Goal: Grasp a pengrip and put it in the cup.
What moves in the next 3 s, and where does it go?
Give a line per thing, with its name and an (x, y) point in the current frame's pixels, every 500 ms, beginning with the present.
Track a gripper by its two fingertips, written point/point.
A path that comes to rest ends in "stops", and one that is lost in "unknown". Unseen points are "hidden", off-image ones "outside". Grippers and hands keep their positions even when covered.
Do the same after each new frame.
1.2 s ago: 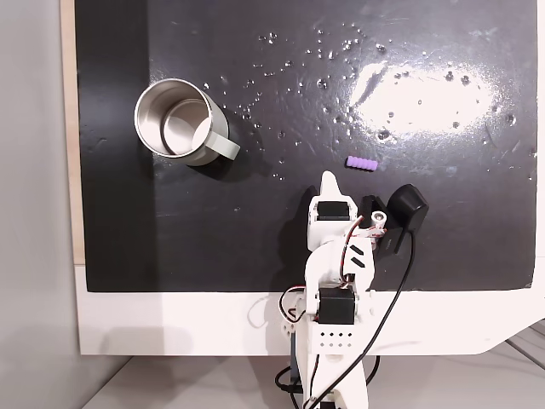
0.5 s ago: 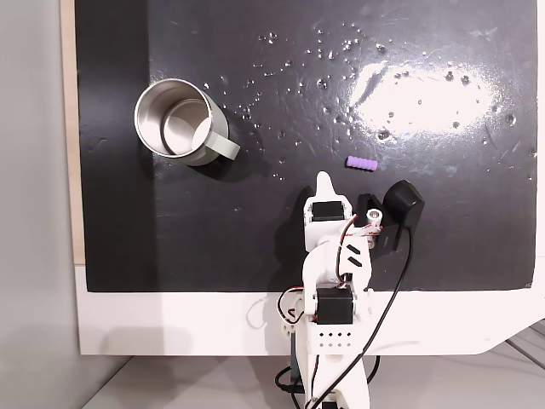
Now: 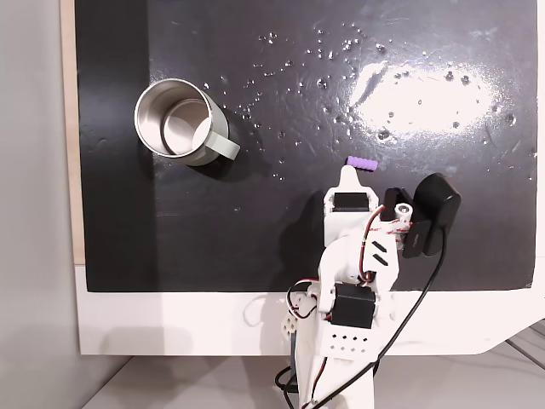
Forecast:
purple pen grip: (362, 164) (362, 164) (362, 164) (362, 164) hidden (318, 127) hidden
gripper: (352, 176)/(352, 175) (364, 168)/(364, 168) (367, 177)/(370, 154) (367, 180)/(370, 161) (371, 172)/(371, 170) (359, 152)/(359, 152) (265, 118)/(265, 117)

